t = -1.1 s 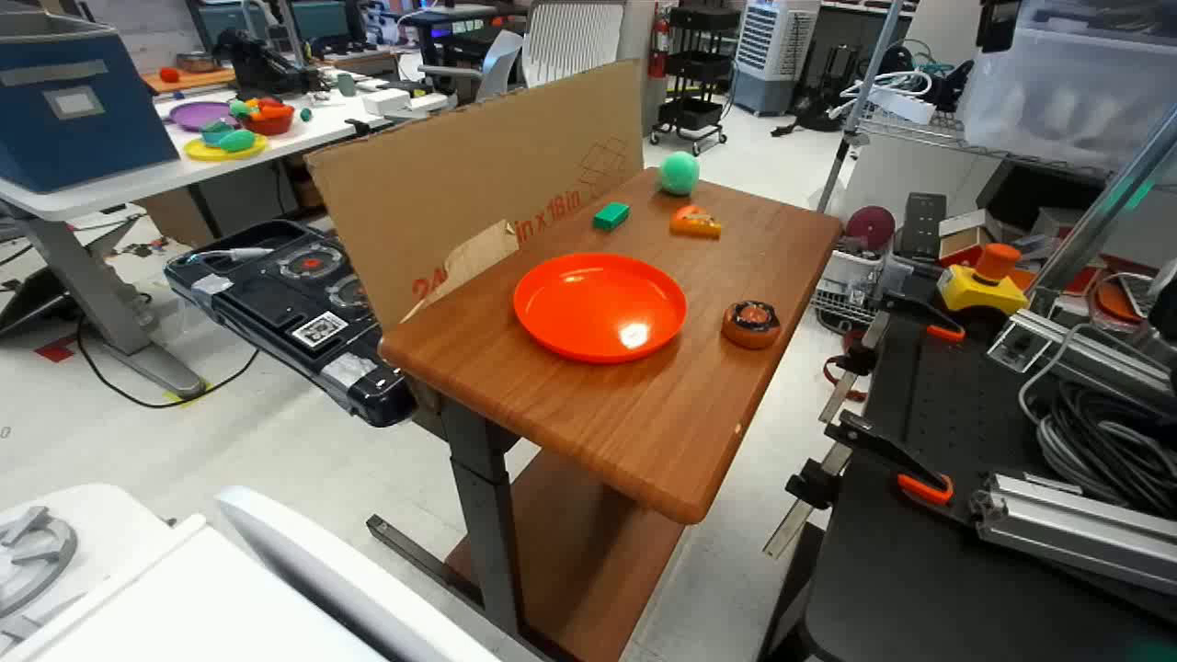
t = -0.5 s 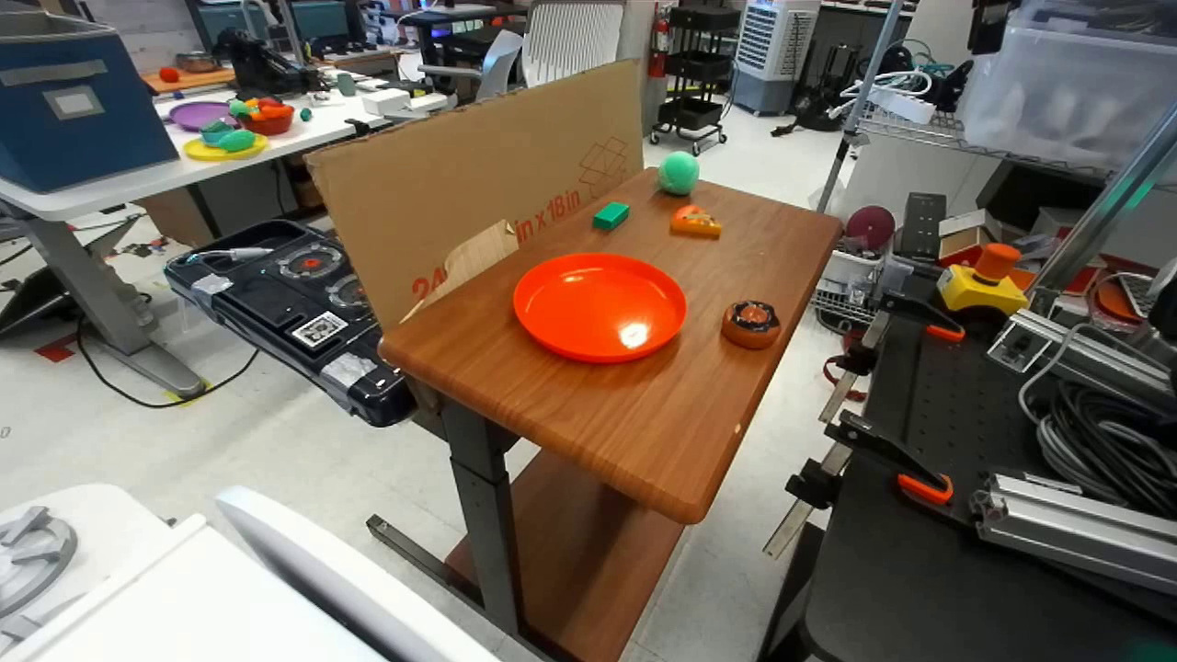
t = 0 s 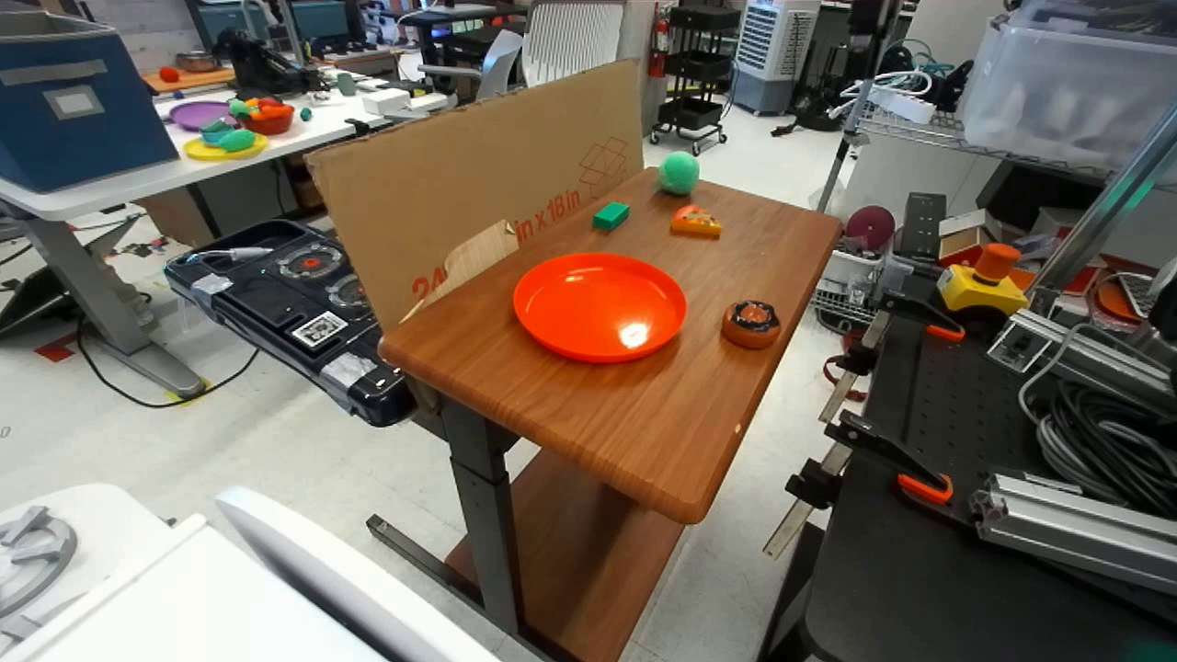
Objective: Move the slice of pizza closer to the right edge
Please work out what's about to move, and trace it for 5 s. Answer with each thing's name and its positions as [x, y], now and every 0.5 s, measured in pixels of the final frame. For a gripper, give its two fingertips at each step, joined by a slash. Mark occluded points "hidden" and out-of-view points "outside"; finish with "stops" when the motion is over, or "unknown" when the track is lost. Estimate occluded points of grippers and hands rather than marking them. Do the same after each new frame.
toy pizza slice: [695, 222] [695, 222] [695, 222] [695, 222] [689, 221] [719, 215] [743, 214] [764, 216] [780, 217] stops
gripper: [863, 79]/[854, 82] [759, 148]/[736, 162] [727, 188]/[702, 207] [712, 212]/[690, 233] [701, 218]/[687, 233] [721, 215]/[709, 230] [806, 203]/[795, 215] [812, 206]/[799, 216] [793, 218]/[778, 228] [806, 196]/[780, 210] [826, 160]/[798, 171]

